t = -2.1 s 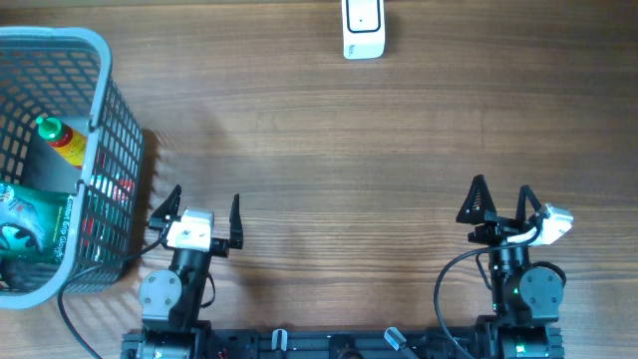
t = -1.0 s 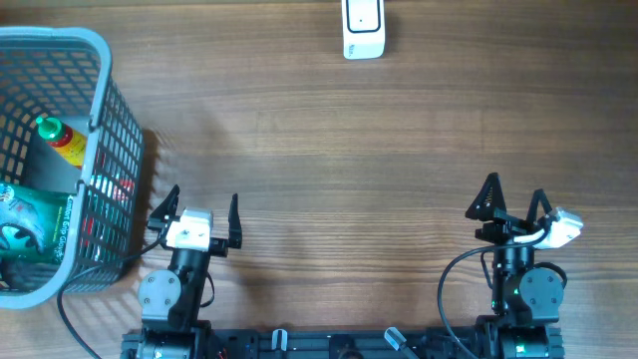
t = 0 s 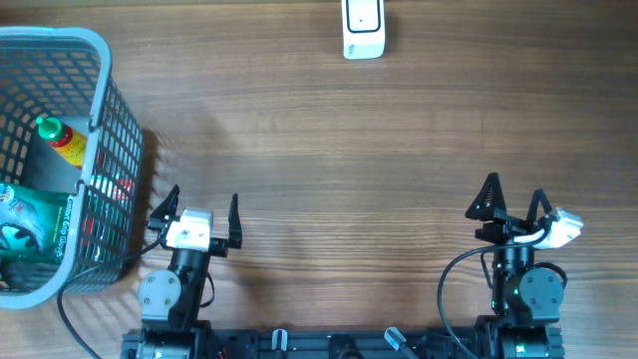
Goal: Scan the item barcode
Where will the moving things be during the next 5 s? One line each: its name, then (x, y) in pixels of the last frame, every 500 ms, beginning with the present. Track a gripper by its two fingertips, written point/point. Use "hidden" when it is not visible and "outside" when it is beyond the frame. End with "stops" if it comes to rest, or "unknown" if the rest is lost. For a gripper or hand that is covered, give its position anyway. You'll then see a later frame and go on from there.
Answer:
robot's left gripper: (178, 187)/(233, 195) (191, 185)/(245, 199) (209, 178)/(263, 208) (212, 135)/(262, 166) (276, 162)/(299, 213) (210, 104)/(239, 133) (30, 76)/(51, 35) (0, 151)/(9, 94) (40, 166)/(40, 113) (52, 179)/(11, 139) (87, 173)/(54, 136)

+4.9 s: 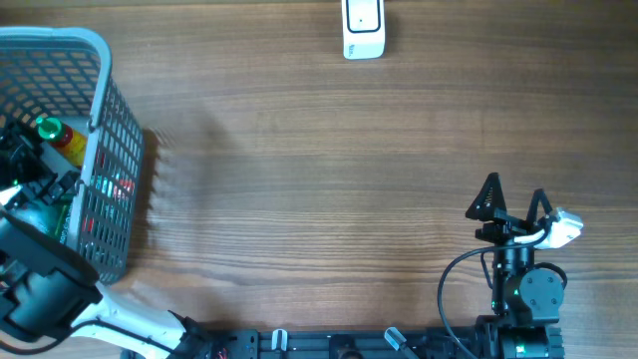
grey plastic basket: (60, 166) (60, 166) (60, 166) (61, 157) (61, 151) (59, 144) (58, 138) stops
red sauce bottle with green cap: (70, 145) (77, 139) (85, 123) (100, 111) (83, 85) (58, 55) (33, 26) (126, 71) (248, 134) (370, 197) (367, 197)
green 3M gloves packet: (40, 225) (40, 225) (42, 217) (44, 209) (45, 203) (45, 197) (46, 191) stops
jar with green lid: hidden (32, 253) (35, 246) (37, 237) (40, 232) (42, 228) (44, 224) stops
robot's left gripper: (82, 176)/(48, 138) (94, 163)/(63, 125) (105, 151)/(76, 114) (127, 133)/(98, 94) (128, 117)/(105, 84) (114, 94)/(101, 77) (54, 49)/(34, 27) (269, 101)/(278, 81) (318, 158)/(337, 148) (352, 200)/(391, 193) (297, 110)/(354, 92)

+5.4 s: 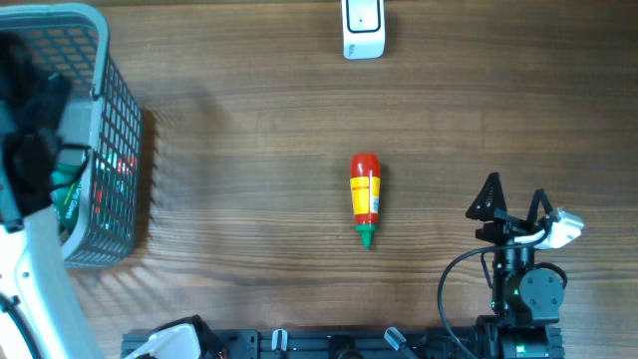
green 3M gloves packet: (46, 189) (46, 189) (46, 190) (44, 185) (34, 152) (134, 125) (270, 168) (306, 192) (312, 202) stops
robot's left gripper: (13, 149)/(38, 81) outside outside outside outside (30, 67)/(30, 66) (275, 125)/(275, 125) (297, 150)/(342, 138) (230, 115)/(285, 99) (114, 120)/(171, 83) outside

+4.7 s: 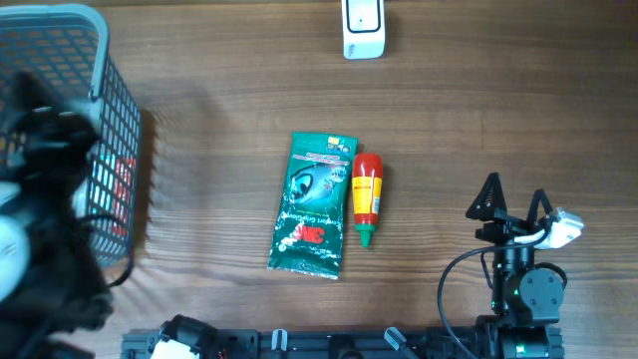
teal wipes packet: (97, 185) (97, 185) (97, 185) (97, 185) (97, 185) (97, 185) (88, 178) (79, 145) (216, 125) (352, 104) (418, 166)
robot's left gripper: outside/(22, 76) outside (15, 193)/(8, 133) (65, 184)/(59, 133) (93, 170)/(91, 124) (98, 174)/(98, 151) (100, 177)/(100, 177) (30, 120)/(30, 120) (110, 62)/(110, 62) (349, 81)/(349, 81) (425, 148)/(425, 148)

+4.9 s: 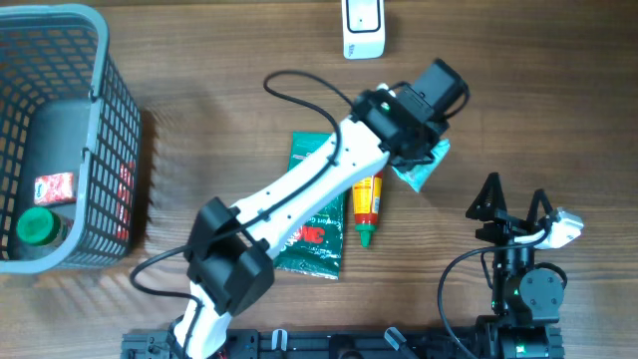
teal wipes packet: (421, 162) (408, 185) stops
robot's left gripper: (423, 140)/(423, 140) (412, 170)/(422, 153) (327, 81)/(366, 34) (25, 165)/(21, 93) outside outside/(14, 162) outside/(29, 178) outside/(53, 230) (32, 233)/(82, 225) (43, 229)/(71, 225) outside/(39, 145)

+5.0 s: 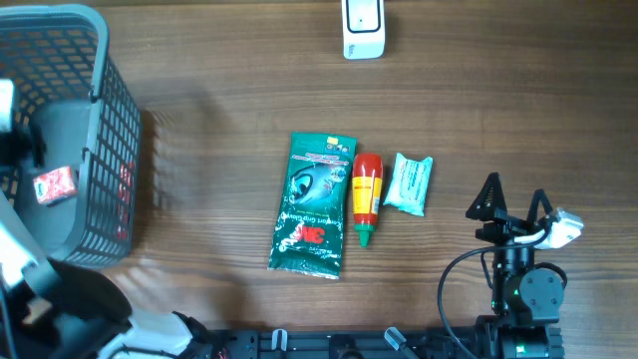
jar with green lid: hidden (88, 52) (274, 106) (274, 144) (276, 155) (281, 152) stops
robot's left gripper: outside/(39, 145) (73, 52)/(120, 60) (253, 98)/(284, 111) (261, 155)/(287, 162) (261, 159)/(305, 157) (212, 62)/(269, 54) outside (47, 203)/(90, 173) (53, 186)/(82, 169) (69, 194)/(70, 193) (19, 92)/(20, 90)

